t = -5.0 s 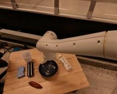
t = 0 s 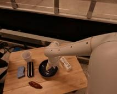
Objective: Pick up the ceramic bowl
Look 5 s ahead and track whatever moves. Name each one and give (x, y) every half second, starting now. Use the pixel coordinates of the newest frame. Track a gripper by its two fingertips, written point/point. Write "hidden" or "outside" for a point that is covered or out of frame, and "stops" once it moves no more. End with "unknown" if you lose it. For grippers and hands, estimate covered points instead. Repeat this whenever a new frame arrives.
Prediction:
black ceramic bowl: (48, 69) (49, 69) (49, 70) (49, 70) (49, 70) (50, 71) (50, 71) (50, 71) (50, 72) stops
robot's right gripper: (47, 70)/(60, 68) (48, 71)/(61, 70) (48, 72)/(61, 71) (48, 73)/(61, 72) (48, 73)/(61, 72) (49, 74)/(59, 73) (52, 74)/(56, 73) (53, 71)/(56, 71) (54, 68)/(57, 68) stops

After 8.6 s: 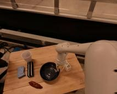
robot's right gripper: (55, 71)/(63, 71) (58, 68)/(59, 68) (57, 69)/(60, 69) (54, 68)/(65, 68) (54, 68)/(66, 68) (53, 68)/(65, 69) (51, 70)/(63, 70) (52, 70)/(64, 70) (53, 70)/(63, 70) (55, 70)/(61, 71) (57, 70)/(58, 70)

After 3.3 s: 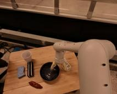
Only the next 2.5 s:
black ceramic bowl: (50, 72) (50, 72) (50, 72) (48, 72) (48, 69) (48, 69)
robot's right gripper: (52, 70)/(64, 70) (53, 70)/(62, 71) (53, 70)/(62, 71) (56, 70)/(58, 70) (56, 68)/(58, 68) (56, 66)/(57, 66)

